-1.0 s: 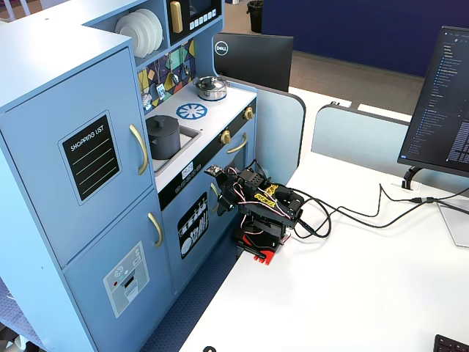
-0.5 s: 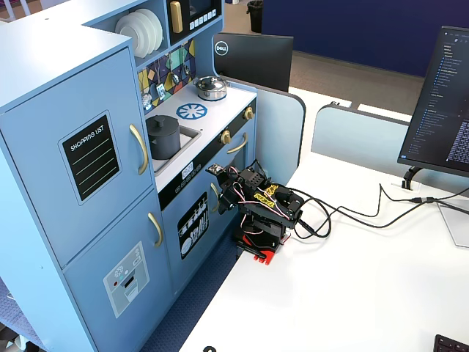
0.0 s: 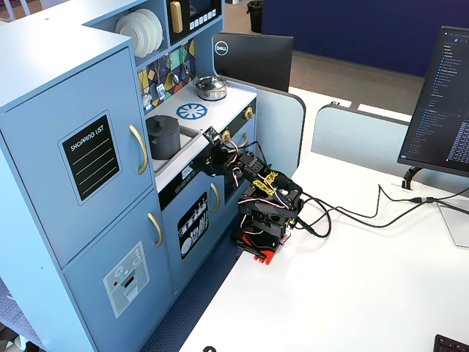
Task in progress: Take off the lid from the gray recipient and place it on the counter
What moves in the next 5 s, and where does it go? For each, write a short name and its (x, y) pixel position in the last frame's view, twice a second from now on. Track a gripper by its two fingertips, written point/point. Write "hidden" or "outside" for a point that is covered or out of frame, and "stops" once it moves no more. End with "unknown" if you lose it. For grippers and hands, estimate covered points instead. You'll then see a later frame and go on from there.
dark gray pot lid: (162, 125) (162, 125) (162, 125) (162, 125) (162, 125) (162, 125) (162, 125) (163, 112) (184, 112) (204, 111) (204, 118)
black robot gripper: (189, 166)/(191, 164) (188, 162)/(191, 160) (178, 151)/(179, 146) (168, 139)/(167, 132) (158, 128)/(155, 117) (151, 131)/(155, 118) (152, 126)/(155, 121) (156, 112)/(159, 108) (177, 111)/(181, 107) (199, 109)/(203, 106) (198, 116)/(202, 113)

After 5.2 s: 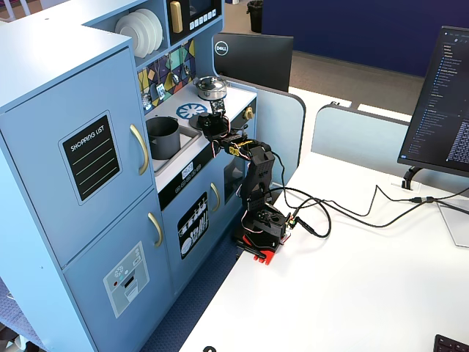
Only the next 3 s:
black robot gripper: (198, 118)/(202, 116) (189, 120)/(206, 114) (190, 118)/(211, 111) (192, 121)/(208, 116) (206, 170)/(210, 168) (211, 189)/(214, 188) (216, 209)/(218, 207)

